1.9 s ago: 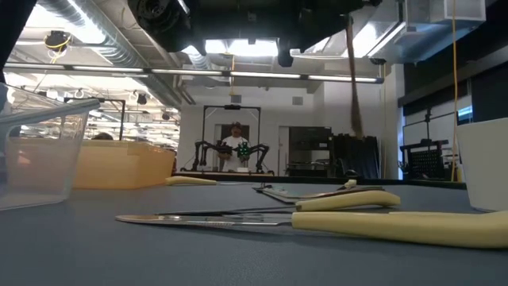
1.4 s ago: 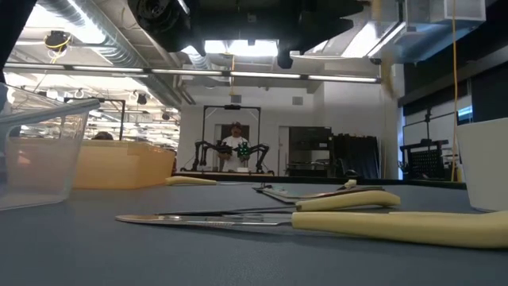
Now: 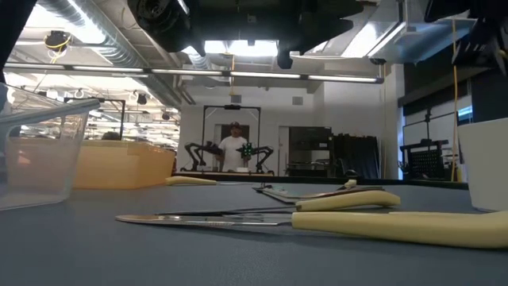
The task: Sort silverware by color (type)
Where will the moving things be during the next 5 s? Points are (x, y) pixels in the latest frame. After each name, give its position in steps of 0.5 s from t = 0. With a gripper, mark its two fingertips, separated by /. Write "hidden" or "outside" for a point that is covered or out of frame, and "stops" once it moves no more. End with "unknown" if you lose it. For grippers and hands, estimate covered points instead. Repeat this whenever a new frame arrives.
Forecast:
metal table knife: (505, 65) (500, 83) (498, 86) hidden hidden hidden hidden hidden hidden hidden hidden
robot's left gripper: (353, 22)/(361, 8) (353, 22)/(361, 8) (353, 23)/(361, 9) (353, 23)/(361, 9) (354, 21)/(362, 7) (367, 20)/(376, 5) (364, 44)/(375, 29) (336, 65)/(348, 51) (337, 52)/(351, 36) (345, 102)/(361, 93) (343, 159)/(359, 159)
robot's right gripper: outside outside outside outside/(499, 95) outside (492, 20)/(477, 40) (420, 7)/(415, 17) (410, 3)/(408, 12) (397, 2)/(396, 9) outside outside

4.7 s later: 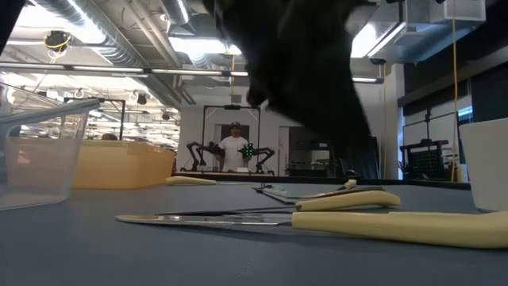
yellow-handled fork: (295, 205) (295, 205) (295, 205) (297, 204) (311, 182) (361, 98) hidden hidden hidden (149, 131) hidden
robot's left gripper: (346, 144)/(363, 142) (346, 166)/(362, 166) (341, 206)/(358, 210) (341, 211)/(352, 213) (346, 206)/(353, 207) (410, 55)/(419, 48) outside outside (152, 60)/(156, 60) (151, 125)/(154, 125) (140, 159)/(144, 159)

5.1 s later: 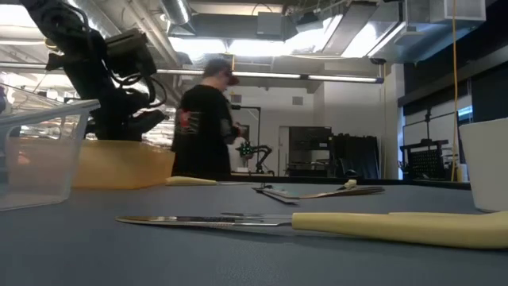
robot's right gripper: outside outside (357, 28)/(363, 30) (330, 65)/(338, 67) (330, 110)/(338, 112) (340, 152)/(349, 152) (343, 164)/(353, 165) (345, 165)/(356, 166) (344, 165)/(355, 166) (347, 179)/(358, 180) (343, 189)/(354, 190)

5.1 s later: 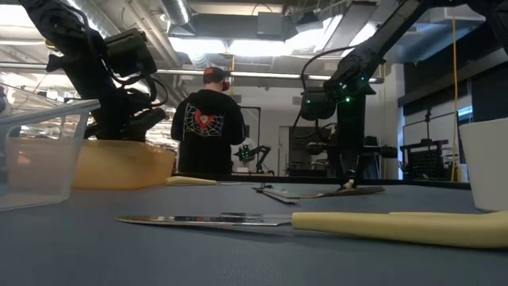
yellow-handled knife: (348, 186) (348, 186) (347, 185) (340, 183) (325, 180) (299, 168) (273, 155) (248, 139) (224, 113) (215, 88) (212, 80)
robot's left gripper: (139, 164)/(146, 163) (139, 164)/(146, 163) (140, 164)/(147, 163) (152, 154)/(158, 153) (154, 153)/(161, 152) (154, 153)/(161, 151) (155, 153)/(162, 151) (163, 120)/(169, 115) (190, 75)/(194, 67) (191, 66)/(193, 57) (195, 55)/(197, 45)
robot's right gripper: (343, 190)/(354, 191) (347, 191)/(351, 191) (347, 190)/(349, 190) (337, 184)/(339, 184) (321, 181)/(323, 181) (272, 157)/(273, 158) (249, 142)/(250, 143) (238, 135)/(240, 137) (212, 101)/(213, 103) (200, 61)/(200, 63) (199, 58)/(200, 61)

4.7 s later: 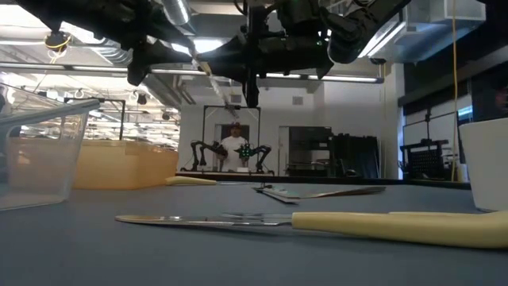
yellow-handled knife: (213, 82) (211, 79) (210, 81) (212, 83) (211, 86) (211, 90) (207, 79) (186, 60) (151, 60) (129, 87) (123, 117)
robot's left gripper: (193, 59)/(196, 49) (195, 55)/(198, 45) (196, 56)/(199, 47) (201, 67)/(204, 53) (203, 61)/(205, 54) (203, 61)/(204, 55) (201, 57)/(203, 50) (185, 47)/(186, 39) (148, 36)/(151, 30) (125, 70)/(129, 68) (138, 111)/(141, 111)
robot's right gripper: (199, 59)/(200, 61) (199, 58)/(200, 61) (199, 58)/(200, 61) (200, 59)/(200, 62) (200, 59)/(200, 62) (200, 60)/(200, 64) (206, 50)/(206, 69) (224, 40)/(222, 57) (252, 29)/(251, 46) (273, 61)/(274, 73) (276, 55)/(276, 67)

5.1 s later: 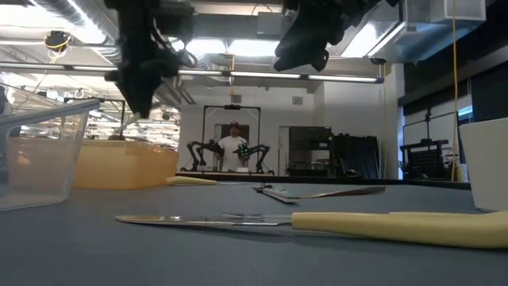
yellow-handled knife: (127, 124) (138, 144) hidden hidden hidden hidden hidden hidden hidden hidden hidden
robot's left gripper: (141, 119)/(145, 119) (142, 147)/(146, 148) (152, 150)/(156, 151) (153, 150)/(157, 151) (152, 150)/(159, 152) (152, 150)/(160, 152) (152, 150)/(160, 152) (160, 150)/(167, 151) stops
robot's right gripper: (276, 55)/(276, 68) (277, 57)/(277, 69) (277, 57)/(277, 70) (277, 57)/(277, 70) (277, 58)/(277, 70) (288, 68)/(287, 80) (314, 101)/(313, 104) (326, 100)/(322, 104) (327, 103)/(322, 108) (353, 145)/(346, 145) (361, 183)/(354, 180)

